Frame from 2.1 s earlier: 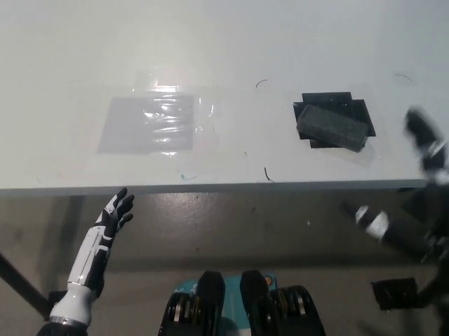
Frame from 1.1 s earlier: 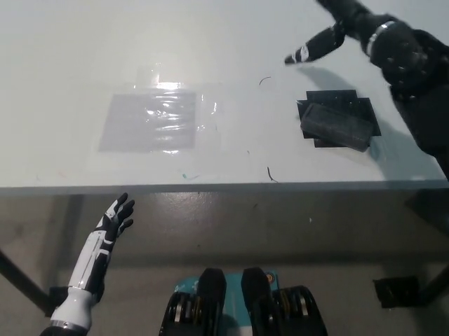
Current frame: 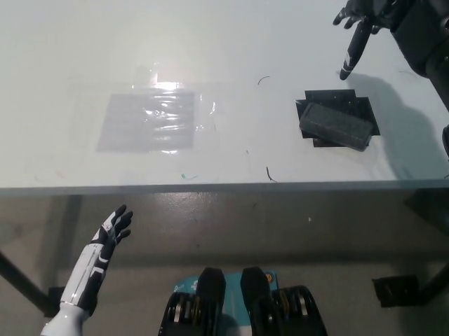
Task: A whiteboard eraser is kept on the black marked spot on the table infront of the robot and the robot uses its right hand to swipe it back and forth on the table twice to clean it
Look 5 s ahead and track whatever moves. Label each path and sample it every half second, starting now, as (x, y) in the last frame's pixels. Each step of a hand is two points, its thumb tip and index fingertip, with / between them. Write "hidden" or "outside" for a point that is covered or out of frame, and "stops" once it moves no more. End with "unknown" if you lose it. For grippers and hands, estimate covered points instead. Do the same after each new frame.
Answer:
dark whiteboard eraser: (335, 127) (335, 127) (335, 127) (335, 127) (335, 127) (335, 105) (339, 88) (343, 107) (298, 107) (227, 103) (232, 104)
left robot hand: (130, 232)/(125, 206) (130, 231)/(126, 206) (129, 229)/(125, 204) (128, 228)/(123, 203) (129, 228)/(124, 203) (130, 226)/(126, 201) (131, 222)/(128, 198) (131, 232)/(128, 208) (130, 241)/(128, 216) (129, 244)/(127, 219) (128, 237)/(125, 212)
right robot hand: (342, 78)/(335, 23) (340, 95)/(333, 38) (332, 125)/(320, 82) (332, 148)/(328, 98) (340, 153)/(337, 106) (334, 119)/(341, 87) (338, 105)/(348, 73) (345, 125)/(352, 90) (299, 127)/(304, 89) (232, 126)/(231, 85) (239, 128)/(237, 87)

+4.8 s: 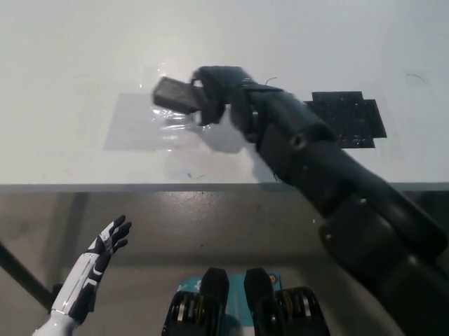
dark whiteboard eraser: (187, 99) (298, 113) (335, 113) (384, 116) (397, 118) (424, 116) hidden hidden (324, 110) (309, 112) (319, 110)
left robot hand: (127, 242)/(124, 216) (128, 231)/(126, 207) (130, 241)/(127, 216) (133, 264)/(130, 238) (133, 278)/(130, 252) (133, 276)/(130, 250) (132, 274)/(129, 248) (133, 270)/(129, 244) stops
right robot hand: (198, 125)/(193, 81) (300, 134)/(302, 94) (335, 137)/(336, 95) (388, 141)/(388, 94) (402, 143)/(402, 97) (427, 141)/(429, 100) outside outside (328, 137)/(326, 94) (311, 131)/(309, 87) (307, 100)/(318, 52)

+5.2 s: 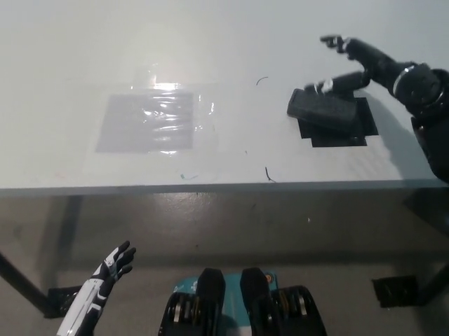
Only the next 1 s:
right robot hand: (306, 88)/(322, 39) (309, 64)/(332, 3) (314, 296)/(324, 226)

